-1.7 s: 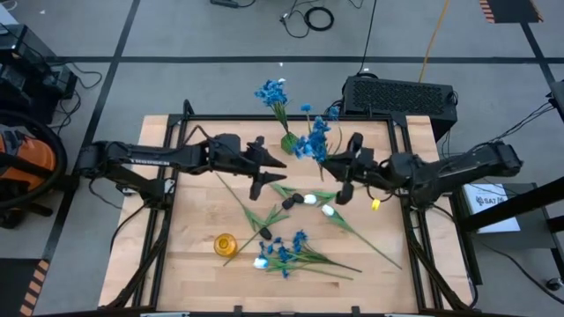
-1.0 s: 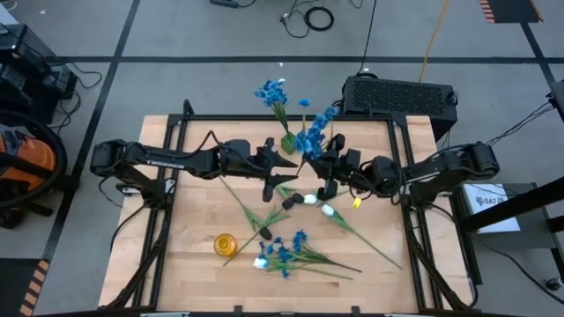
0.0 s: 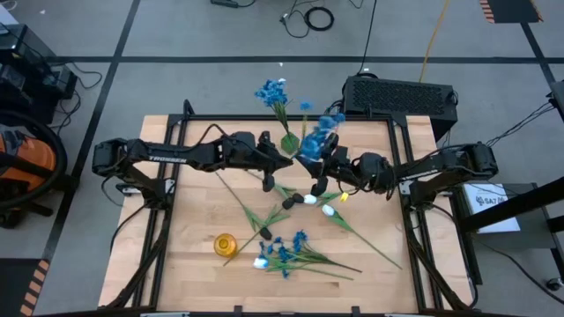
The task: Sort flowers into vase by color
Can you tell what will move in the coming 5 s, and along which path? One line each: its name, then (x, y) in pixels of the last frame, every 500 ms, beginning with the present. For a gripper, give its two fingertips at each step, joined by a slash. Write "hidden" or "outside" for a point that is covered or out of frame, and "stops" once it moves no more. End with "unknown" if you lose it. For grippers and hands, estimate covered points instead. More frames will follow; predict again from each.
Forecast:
blue flower bunch: (313, 142) (312, 139) (311, 136) (312, 135) (314, 128) (317, 111) (316, 105) (313, 106) (310, 107) (309, 112) (307, 117)
robot's left gripper: (291, 161)/(291, 162) (284, 160)/(284, 161) (285, 164)/(285, 165) (286, 164)/(286, 165) (273, 155)/(275, 163) (251, 152)/(253, 164) (247, 147)/(249, 158) (249, 148)/(251, 159) stops
robot's right gripper: (296, 156)/(298, 150) (298, 157)/(302, 147) (299, 153)/(304, 141) (300, 145)/(300, 144) (301, 140)/(301, 140) (309, 115)/(309, 115) (306, 115)/(306, 115) (305, 115)/(306, 115) (303, 119)/(307, 115) (291, 125)/(297, 118) (294, 128)/(303, 116)

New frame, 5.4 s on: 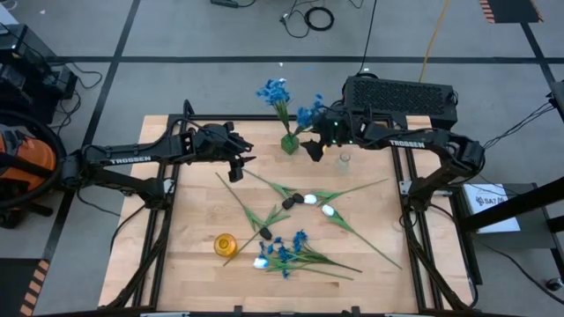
blue flower bunch: (300, 254) (300, 254) (300, 254) (300, 254) (300, 254) (300, 254) (300, 253) (302, 246) (308, 211) (300, 177) (279, 173)
white tulip: (294, 268) (294, 268) (294, 268) (294, 268) (294, 268) (294, 268) (295, 267) (302, 263) (318, 250) stops
robot's left gripper: (253, 146)/(255, 157) (252, 146)/(254, 157) (257, 155)/(257, 166) (258, 160)/(258, 171) (258, 162)/(258, 173) (258, 162)/(258, 174) (258, 162)/(258, 174) (258, 162)/(258, 173) (257, 157)/(258, 168) (271, 159)/(271, 172) (285, 174)/(283, 189)
robot's right gripper: (301, 144)/(309, 132) (314, 145)/(323, 132) (337, 163)/(346, 148) (348, 205)/(353, 188) (338, 253)/(340, 236) (316, 256)/(317, 240) (313, 255)/(314, 242) (316, 246)/(316, 245) (328, 209)/(328, 209) (318, 176)/(318, 176) (300, 170)/(301, 169)

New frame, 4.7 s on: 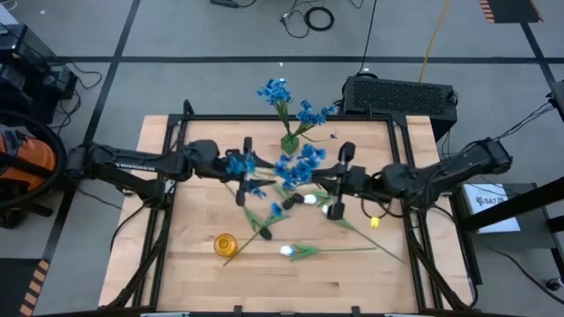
blue flower bunch: (285, 174) (276, 172) (273, 171) (274, 169) (275, 159) (277, 147) (275, 124) (277, 113) (279, 116) (280, 120) (277, 126)
robot's left gripper: (278, 168)/(276, 182) (293, 173)/(291, 192) (304, 169)/(302, 192) (304, 167)/(303, 181) (303, 176)/(303, 177) (289, 159)/(289, 160) (284, 125)/(284, 126) (287, 121)/(287, 122) (287, 123)/(287, 124) (285, 123)/(288, 130) (276, 127)/(280, 135)
robot's right gripper: (307, 173)/(307, 172) (298, 171)/(299, 170) (297, 169)/(297, 168) (296, 171)/(296, 171) (298, 173)/(299, 169) (318, 169)/(322, 156) (326, 162)/(331, 150) stops

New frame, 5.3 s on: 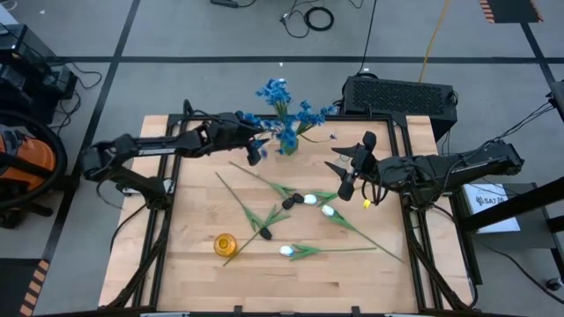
robot's left gripper: (265, 132)/(268, 140) (242, 142)/(244, 151) (249, 161)/(249, 171) (262, 192)/(260, 202) (265, 197)/(263, 206) (258, 214)/(255, 224) (258, 215)/(255, 224) (260, 214)/(256, 223) (254, 216)/(250, 225) (252, 220)/(248, 229) (249, 211)/(244, 220)
robot's right gripper: (326, 162)/(332, 150) (327, 163)/(332, 151) (330, 166)/(336, 156) (323, 184)/(328, 173) (321, 194)/(326, 184) (321, 206)/(325, 196) (317, 210)/(322, 200) stops

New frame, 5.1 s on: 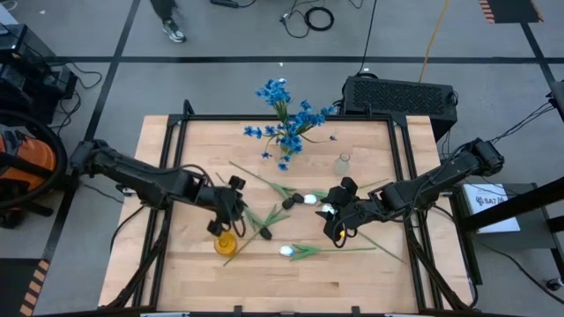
black tulip: (248, 212) (248, 212) (248, 212) (250, 209) (252, 206) (256, 204) (261, 204) (269, 210) (273, 210) (278, 205) (289, 195)
robot's left gripper: (247, 205)/(242, 215) (240, 194)/(235, 202) (241, 199)/(237, 207) (245, 202)/(240, 210) (245, 205)/(244, 205) (243, 201)/(242, 202) (258, 201)/(258, 201) (269, 209)/(269, 210) (271, 208)/(271, 209) (284, 204)/(284, 205) (289, 199)/(289, 200)
robot's right gripper: (316, 212)/(321, 201) (316, 212)/(321, 201) (316, 211)/(321, 201) (316, 212)/(320, 201) (316, 212)/(320, 201) (316, 211)/(320, 201) (315, 211)/(320, 200) (303, 211)/(307, 199) (293, 200)/(297, 188) (293, 199)/(297, 186) (300, 206)/(301, 193)

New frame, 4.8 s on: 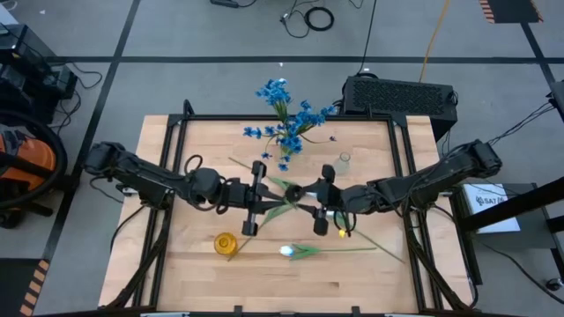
black tulip: (285, 200) (295, 188) (310, 194) (319, 194) (323, 191) (323, 193) (324, 194) (330, 191) (341, 183) (351, 177) (357, 149)
robot's left gripper: (289, 202)/(288, 203) (299, 193)/(299, 194) (308, 197)/(308, 198) (317, 195)/(317, 196) (317, 194)/(317, 195) (317, 195)/(317, 196) (317, 196)/(317, 197) (318, 197)/(317, 200) (318, 192)/(317, 201) (298, 184)/(299, 193) (283, 193)/(283, 201)
robot's right gripper: (294, 203)/(297, 190) (303, 204)/(304, 191) (315, 202)/(316, 189) (318, 207)/(319, 193) (315, 207)/(316, 193) (311, 208)/(311, 194) (310, 202)/(311, 192) (311, 197)/(312, 197) (331, 190)/(331, 189) (339, 182)/(339, 182) (348, 153)/(348, 153)

